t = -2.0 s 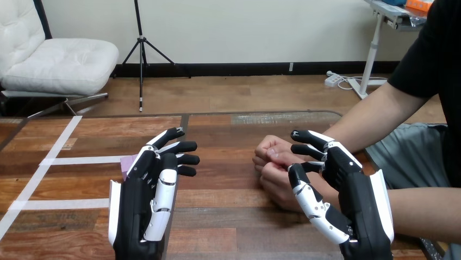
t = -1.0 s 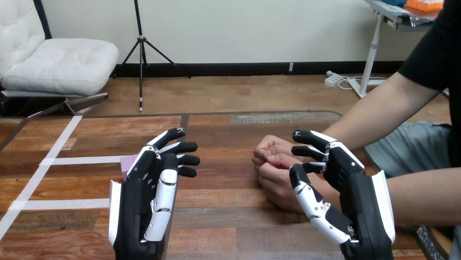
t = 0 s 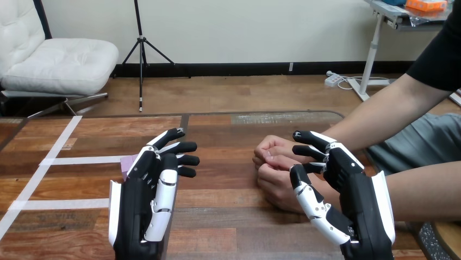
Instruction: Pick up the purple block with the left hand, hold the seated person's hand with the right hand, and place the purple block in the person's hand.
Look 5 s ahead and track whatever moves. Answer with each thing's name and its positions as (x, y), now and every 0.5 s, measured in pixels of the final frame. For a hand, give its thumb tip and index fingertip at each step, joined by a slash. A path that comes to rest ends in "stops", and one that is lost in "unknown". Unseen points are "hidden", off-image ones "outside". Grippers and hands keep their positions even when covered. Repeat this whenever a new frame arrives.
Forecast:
left robot hand: (169, 154)/(184, 131) (175, 160)/(177, 131) (181, 168)/(168, 131) (190, 172)/(168, 125) (202, 175)/(176, 120) (203, 179)/(177, 119) (192, 178)/(167, 117) (181, 177)/(156, 116) (171, 172)/(144, 111) (163, 168)/(133, 108) (159, 161)/(128, 101)
right robot hand: (295, 167)/(294, 135) (297, 166)/(295, 135) (299, 165)/(296, 135) (299, 165)/(296, 135) (299, 165)/(297, 135) (301, 164)/(297, 135) (303, 164)/(298, 136) (305, 164)/(299, 136) stops
human hand (nearer) on the right: (267, 165)/(276, 173) (266, 164)/(275, 173) (268, 163)/(276, 172) (270, 161)/(278, 172) (270, 162)/(279, 172) (272, 165)/(281, 174) (276, 165)/(286, 175) stops

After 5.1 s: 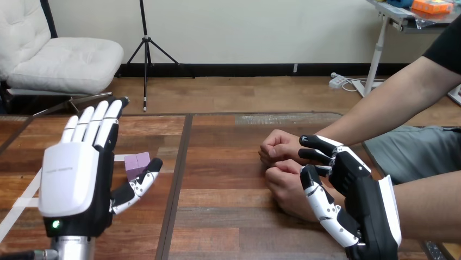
left robot hand: (158, 160)/(128, 99) (155, 158)/(122, 100) (159, 160)/(123, 102) (164, 161)/(126, 105) (168, 164)/(129, 109) (170, 169)/(132, 113) (171, 176)/(135, 119) (171, 182)/(137, 125) (170, 188)/(138, 130) (168, 192)/(138, 134) (166, 194)/(137, 137)

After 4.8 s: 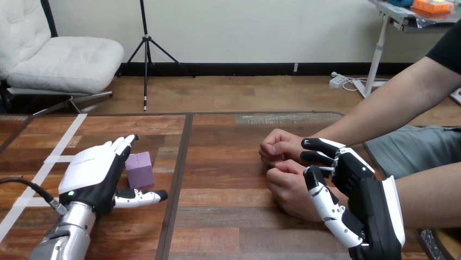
left robot hand: (167, 195)/(138, 136) (164, 193)/(137, 137) (161, 189)/(134, 136) (158, 185)/(130, 134) (156, 182)/(128, 133) (155, 180)/(128, 132) (156, 179)/(130, 131) (158, 178)/(133, 131) (160, 179)/(137, 131) (162, 182)/(139, 135) (163, 185)/(142, 139)

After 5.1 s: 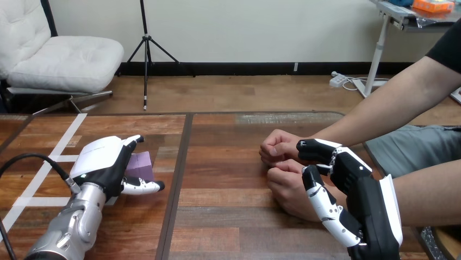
purple block: (139, 170) (139, 170) (140, 172) (142, 175) (143, 177) (145, 177) (146, 177) (147, 177) (147, 177) (147, 176) (151, 174)
left robot hand: (164, 185)/(143, 139) (158, 189)/(143, 145) (153, 187)/(143, 152) (154, 183)/(144, 155) (157, 183)/(143, 159) (159, 183)/(145, 159) (160, 183)/(145, 159) (160, 183)/(145, 159) (161, 183)/(145, 159) (161, 183)/(145, 158) (164, 181)/(148, 156)

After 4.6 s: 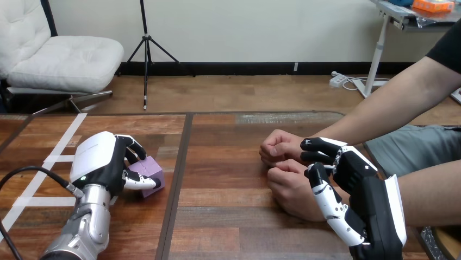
purple block: (147, 176) (152, 174) (157, 172) (162, 169) (170, 162) (181, 159) (187, 155) (190, 155) (191, 159) stops
left robot hand: (161, 182)/(145, 158) (165, 180)/(149, 156) (169, 178)/(154, 154) (174, 176)/(159, 151) (182, 172)/(166, 145) (193, 169)/(178, 141) (200, 168)/(184, 138) (202, 168)/(187, 137) (203, 173)/(188, 140) stops
right robot hand: (313, 164)/(301, 144) (313, 164)/(301, 144) (313, 164)/(301, 144) (313, 164)/(300, 144) (313, 165)/(300, 143) (314, 166)/(306, 139) (306, 175)/(311, 136) (299, 193)/(317, 131) (318, 207)/(331, 132) (341, 219)/(345, 143) (355, 227)/(352, 159)

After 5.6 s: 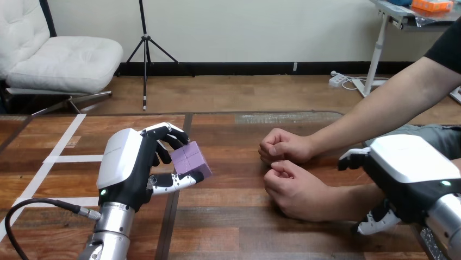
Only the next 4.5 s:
right robot hand: (352, 231)/(339, 167) (353, 233)/(333, 172) (354, 236)/(328, 177) (355, 241)/(327, 184) (356, 245)/(328, 190) (357, 242)/(331, 189) (362, 239)/(340, 187) (370, 237)/(353, 183) (371, 235)/(359, 178) (373, 233)/(362, 177)

